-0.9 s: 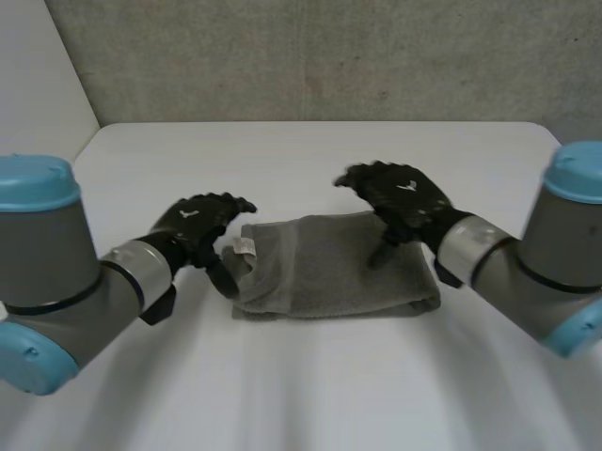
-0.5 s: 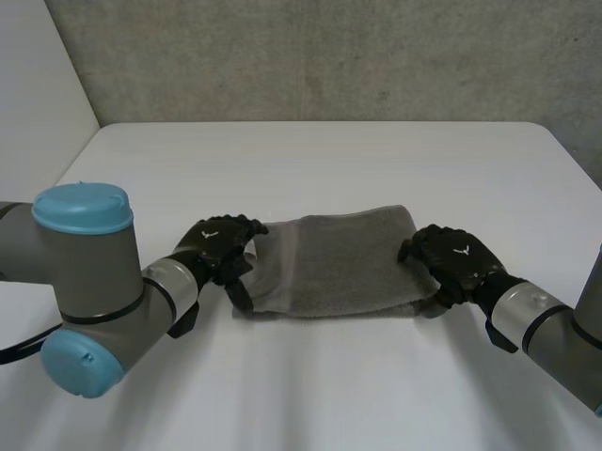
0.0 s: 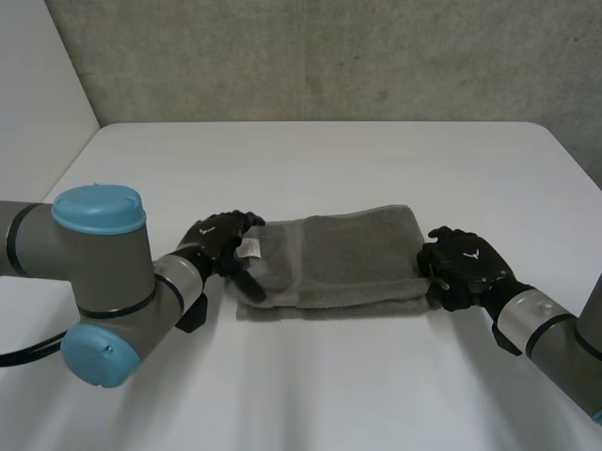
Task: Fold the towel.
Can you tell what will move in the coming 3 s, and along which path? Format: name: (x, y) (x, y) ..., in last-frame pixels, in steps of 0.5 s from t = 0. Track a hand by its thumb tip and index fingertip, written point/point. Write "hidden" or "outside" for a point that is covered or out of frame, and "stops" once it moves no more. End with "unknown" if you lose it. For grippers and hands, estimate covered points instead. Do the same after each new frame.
gray towel: (336, 265) (343, 267) (321, 273) (313, 277) stops
left hand: (261, 298)/(263, 223) (230, 300)/(236, 222) (203, 272)/(204, 190) (194, 255)/(193, 171) (210, 248)/(211, 163) (234, 242)/(239, 156) (258, 237)/(266, 149)
right hand: (432, 297)/(423, 272) (429, 232)/(420, 211) (313, 270)/(299, 249) (265, 296)/(237, 261) (296, 281)/(265, 224) (350, 243)/(327, 168) (404, 206)/(388, 111)

